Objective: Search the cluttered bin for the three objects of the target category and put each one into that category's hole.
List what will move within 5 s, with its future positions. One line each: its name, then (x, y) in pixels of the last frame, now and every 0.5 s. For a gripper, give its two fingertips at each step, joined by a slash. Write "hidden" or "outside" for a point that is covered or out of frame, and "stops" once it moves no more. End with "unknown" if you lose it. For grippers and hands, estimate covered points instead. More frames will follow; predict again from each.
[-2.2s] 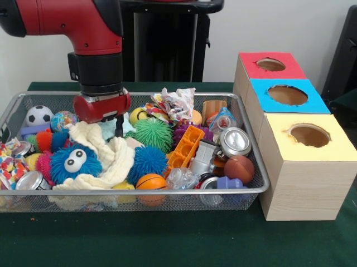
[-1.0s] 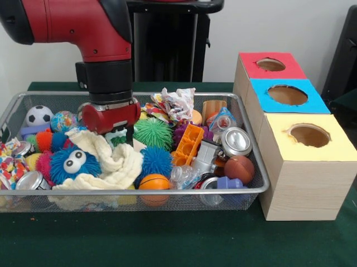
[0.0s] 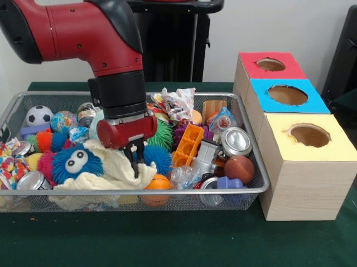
cream knitted cloth: (112, 173) (114, 169) (136, 156) (148, 154) (158, 145) (166, 134) (171, 125) (176, 117) (179, 111) stops
blue spiky ball with eyes: (78, 166) (78, 166) (80, 164) (84, 164) (84, 168) stops
gripper: (139, 179)/(139, 179) (143, 173)/(143, 173) (163, 139)/(163, 139) (181, 120)/(181, 120) (186, 103)/(186, 103) (191, 90)/(191, 90) (204, 82)/(204, 82) (213, 84)/(213, 84) (206, 87)/(206, 87) (204, 91)/(204, 91) (202, 91)/(202, 91)

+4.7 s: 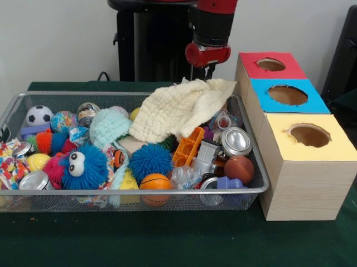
cream knitted cloth: (179, 108) (178, 109) (178, 110) (177, 110) (177, 110) (178, 110) (179, 111) (180, 117) (181, 121) (182, 123) (184, 123)
gripper: (204, 91)/(204, 91) (202, 90)/(202, 90) (201, 92)/(201, 92) (201, 93)/(201, 93) (201, 93)/(201, 93) (201, 93)/(201, 93) (201, 91)/(201, 91) (209, 99)/(209, 99) (209, 116)/(209, 116) (211, 129)/(210, 129) (222, 127)/(205, 130)

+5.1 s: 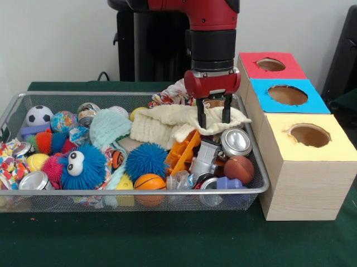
gripper: (222, 127)/(205, 130) (219, 122)/(202, 126) (212, 115)/(194, 119) (214, 117)/(195, 122) (221, 110)/(203, 118) (223, 110)/(210, 120) (215, 114)/(207, 124) (200, 118)/(191, 127) (168, 126)/(158, 137) (150, 135)/(140, 145) (130, 144)/(121, 153)

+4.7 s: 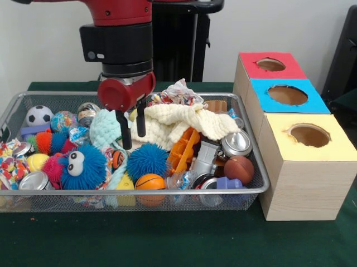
gripper: (140, 139)/(131, 148) (124, 148)/(115, 157) (113, 157)/(104, 166) (106, 158)/(96, 168) (112, 159)/(102, 169) (117, 161)/(108, 171) (121, 158)/(112, 168) (139, 145)/(132, 155) (142, 144)/(135, 154) (149, 143)/(141, 153) (164, 143)/(157, 153)

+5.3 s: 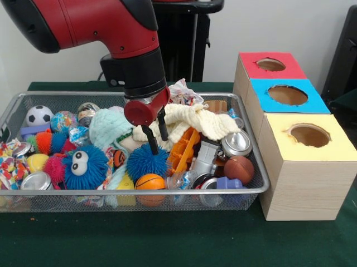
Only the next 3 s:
gripper: (166, 143)/(160, 153) (162, 142)/(157, 152) (153, 142)/(148, 152) (133, 145)/(127, 154) (125, 153)/(119, 161) (129, 162)/(124, 169) (128, 164)/(124, 171)

